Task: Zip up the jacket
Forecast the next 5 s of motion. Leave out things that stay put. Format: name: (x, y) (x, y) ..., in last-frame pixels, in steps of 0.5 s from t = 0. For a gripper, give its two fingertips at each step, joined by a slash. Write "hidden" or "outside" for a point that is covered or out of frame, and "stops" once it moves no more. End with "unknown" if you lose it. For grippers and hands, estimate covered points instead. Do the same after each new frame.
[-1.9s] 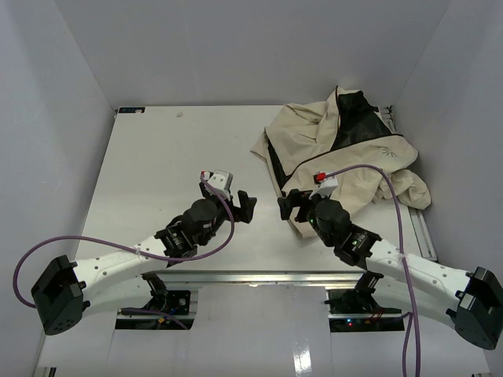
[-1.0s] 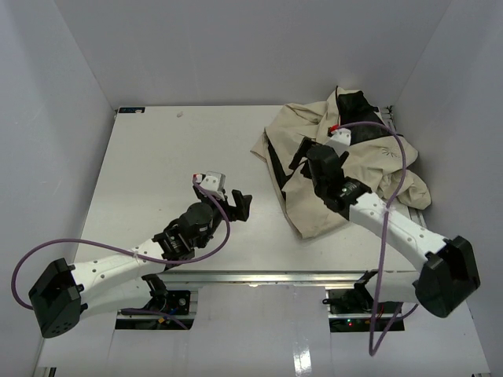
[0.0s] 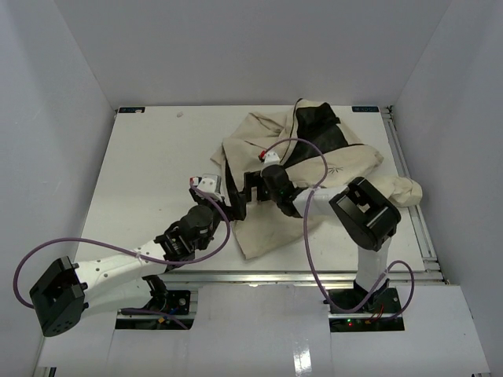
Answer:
beige jacket with black lining: (305, 175) (306, 190) (305, 189) (294, 180) (289, 173) (294, 170) (289, 168) (280, 167) stops
robot's left gripper: (220, 191)/(245, 194) (211, 185)/(237, 184) (218, 194)/(226, 193) (202, 209)/(202, 209) (198, 205)/(213, 197) (205, 177)/(224, 170) (206, 191)/(206, 191) (191, 210)/(204, 201) (198, 199)/(213, 193) (205, 204)/(220, 199) (216, 203)/(229, 200)
robot's right gripper: (245, 191)/(266, 187) (261, 203)/(283, 197) (316, 179)/(338, 187) (306, 192)/(327, 197) (308, 162)/(328, 165) (282, 171)/(303, 171) (274, 213)/(294, 212) (280, 193)/(302, 193) (257, 204)/(276, 199) (259, 218)/(265, 216) (265, 215)/(266, 215)

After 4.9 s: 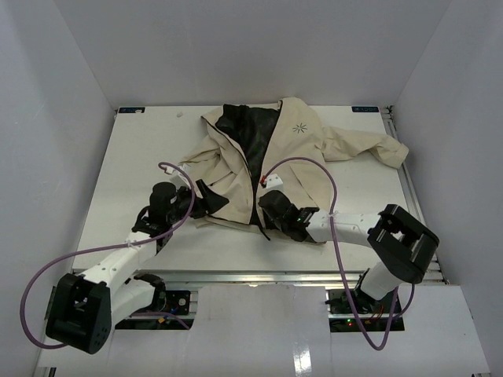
robot's left gripper: (215, 203)/(228, 200) (224, 205)/(234, 203) (235, 211)/(245, 210) (247, 208)/(256, 208) (255, 208)/(257, 209) (257, 210)/(257, 210) (260, 208)/(260, 208) (261, 210)/(261, 210) (260, 210)/(260, 210) (260, 211)/(260, 211) (252, 203)/(255, 204)
robot's right gripper: (264, 216)/(267, 215) (267, 213)/(267, 213) (265, 208)/(265, 208) (261, 207)/(261, 207) (257, 213)/(263, 211) (261, 215)/(272, 210) (250, 218)/(259, 213) (252, 220)/(258, 216) (253, 221)/(257, 218) (253, 220)/(254, 220) (263, 223)/(263, 223)

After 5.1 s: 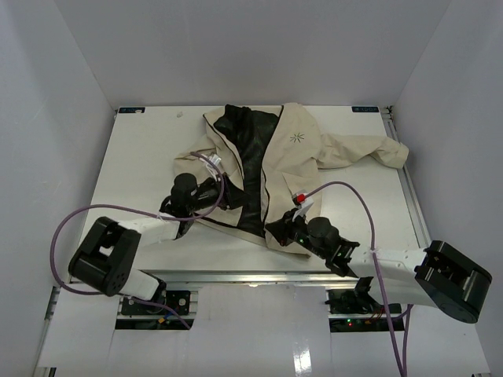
robot's left gripper: (249, 196)/(255, 197) (225, 203)/(238, 204) (225, 212)/(241, 214) (234, 221)/(235, 221) (226, 216)/(239, 219) (228, 217)/(244, 220) (234, 218)/(235, 219) (227, 214)/(245, 217) (237, 218)/(238, 218) (234, 217)/(240, 218) (232, 217)/(242, 219)
robot's right gripper: (266, 225)/(266, 225) (273, 223)/(273, 223) (276, 225)/(276, 225) (278, 226)/(278, 226) (279, 225)/(279, 225) stops

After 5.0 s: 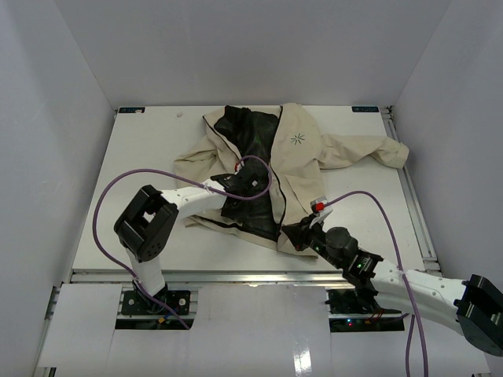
robot's left gripper: (232, 217)/(242, 219) (235, 218)/(240, 219) (232, 219)/(242, 221) (231, 220)/(241, 222) (232, 220)/(239, 222) (234, 221)/(237, 222) (239, 220)/(239, 220) (258, 212)/(258, 212) (257, 213)/(262, 215) (259, 210)/(259, 210) (260, 211)/(260, 211)

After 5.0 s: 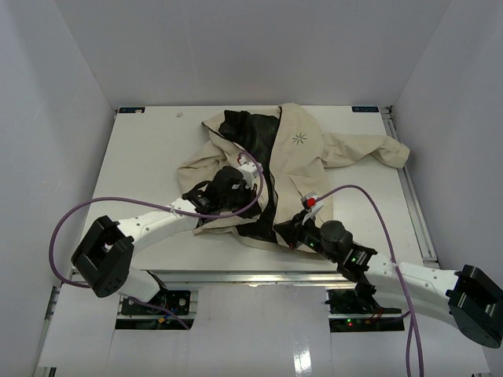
beige jacket with black lining: (279, 177) (277, 183) (276, 194) (275, 198) (275, 197) (274, 198) stops
robot's left gripper: (260, 211)/(260, 211) (260, 207)/(260, 207) (255, 213)/(255, 213) (253, 214)/(253, 214) (253, 215)/(253, 215) (253, 215)/(253, 215) (252, 217)/(252, 217) stops
robot's right gripper: (274, 226)/(274, 226) (269, 224)/(269, 224) (262, 226)/(262, 226) (261, 226)/(261, 226) (262, 225)/(262, 225) (262, 227)/(262, 227) (261, 229)/(261, 229) (261, 231)/(261, 231) stops

